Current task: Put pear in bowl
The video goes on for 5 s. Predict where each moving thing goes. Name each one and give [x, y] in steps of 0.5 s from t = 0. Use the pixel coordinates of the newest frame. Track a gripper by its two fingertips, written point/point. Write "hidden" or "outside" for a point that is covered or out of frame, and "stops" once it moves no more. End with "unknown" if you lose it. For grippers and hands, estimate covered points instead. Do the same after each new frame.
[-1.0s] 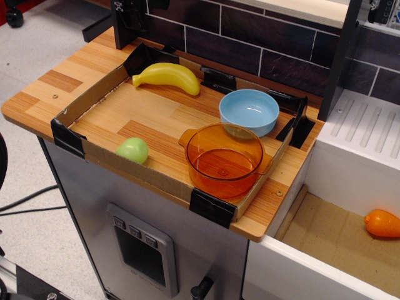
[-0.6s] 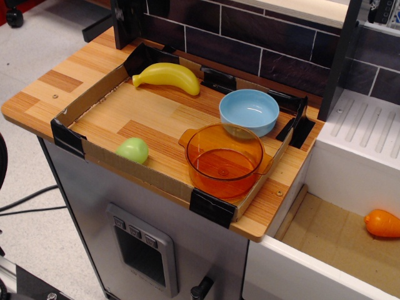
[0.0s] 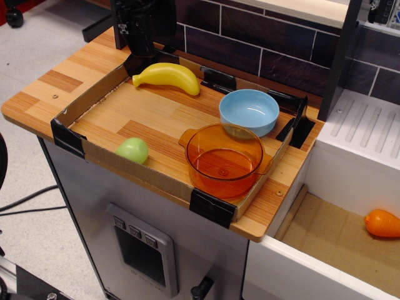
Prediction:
green toy pear: [132, 152] [132, 152] [132, 152] [133, 152] [133, 151] [134, 149] [136, 142] [139, 98] [168, 59] [210, 61] [242, 88]
black robot gripper: [144, 56]/[166, 35] [127, 79]/[150, 60] [121, 102]/[144, 81] [121, 120]/[144, 99] [124, 139]/[147, 118] [127, 155]/[150, 134] [130, 160]/[151, 141] [133, 116]/[154, 97] [164, 80]/[181, 61] [207, 81]/[223, 62] [237, 97]/[253, 75]

